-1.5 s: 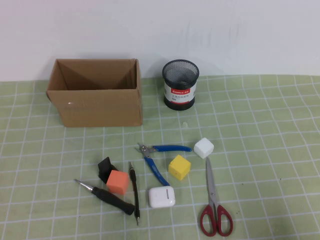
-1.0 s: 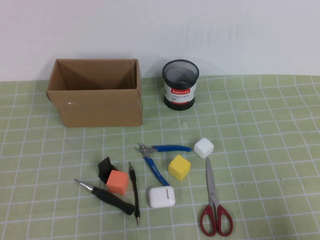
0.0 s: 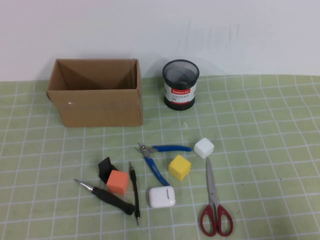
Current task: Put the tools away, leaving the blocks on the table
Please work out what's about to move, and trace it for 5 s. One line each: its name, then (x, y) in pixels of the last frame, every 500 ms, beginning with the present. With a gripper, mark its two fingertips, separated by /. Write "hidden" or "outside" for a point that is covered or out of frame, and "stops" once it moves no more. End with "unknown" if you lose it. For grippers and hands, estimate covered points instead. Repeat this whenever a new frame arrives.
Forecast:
robot's left gripper: outside outside (10, 219)/(10, 219) (59, 229)/(59, 229) (109, 229)/(109, 229) (110, 196)/(108, 206) (111, 189)/(104, 207) (111, 189)/(104, 205) (115, 186)/(109, 203) (116, 193)/(109, 209) (116, 194)/(108, 210)

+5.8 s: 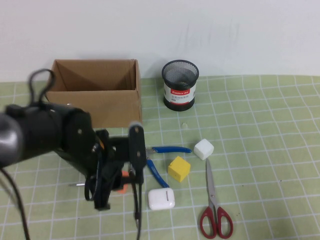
thick black-handled screwdriver: (102, 182) (121, 177) (141, 132) (165, 67) (173, 35) (175, 43) (178, 73) (180, 74) (182, 74) stops
robot's left gripper: (119, 177)/(119, 186) (126, 167)/(131, 175) (140, 132)/(147, 138) (177, 57)/(186, 61) (168, 22)/(175, 23) (176, 37)/(182, 38) (174, 45)/(186, 49) (156, 33)/(166, 34) (147, 50)/(147, 50) (152, 88)/(152, 88) (135, 166)/(135, 166)

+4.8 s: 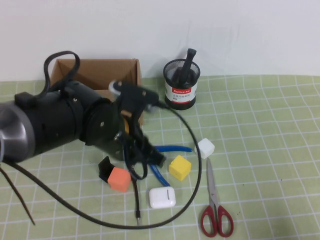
thin black precision screwdriver: (135, 193) (135, 193) (135, 193) (135, 193) (135, 193) (134, 193) (132, 191) (141, 179) (150, 143) (162, 89) (171, 66)
orange cube: (118, 181) (118, 181) (118, 181) (111, 176) stops
small black plastic piece: (106, 170) (106, 170) (106, 170) (99, 167) stops
robot's left gripper: (140, 154)/(140, 154) (138, 185)/(145, 188) (136, 184)/(145, 186) (123, 177)/(132, 179) (127, 171)/(142, 173) (125, 178)/(140, 181) (136, 177)/(138, 178) (151, 160)/(154, 161) (166, 122)/(169, 123) (167, 58)/(170, 59) (175, 24)/(177, 25)

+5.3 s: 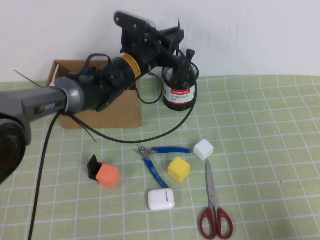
thin black precision screwdriver: (177, 53) (186, 74) (190, 79) stops
robot's left gripper: (179, 34)/(181, 35) (174, 47)/(183, 52) (132, 35)/(135, 36) (45, 87)/(45, 87) outside outside outside outside stops

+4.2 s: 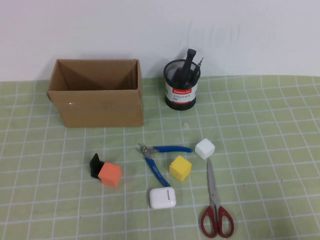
red-handled scissors: (214, 204) (214, 204) (214, 204) (214, 204) (214, 204) (216, 204) (220, 205) (183, 128) (121, 49) (113, 61) hidden
robot's right gripper: outside outside outside (272, 164)/(272, 164) (216, 187)/(229, 185) (205, 193)/(218, 191) (212, 193)/(215, 193) (185, 127)/(188, 126) (111, 34)/(113, 32) (104, 44)/(109, 39) (109, 62)/(113, 58)

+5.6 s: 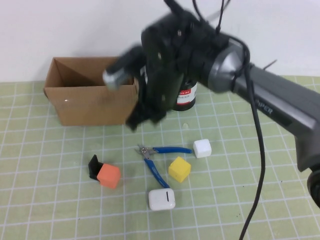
blue-handled cutting pliers: (161, 158) (161, 158) (161, 157) (160, 111) (104, 38) (97, 57) (102, 75) (107, 87) stops
robot's right gripper: (154, 119)/(154, 118) (148, 171)/(157, 163) (153, 170)/(158, 166) (158, 127)/(161, 125) (92, 42)/(94, 39) (95, 78)/(98, 74) (100, 64)/(108, 55) (163, 18)/(163, 18) outside outside outside

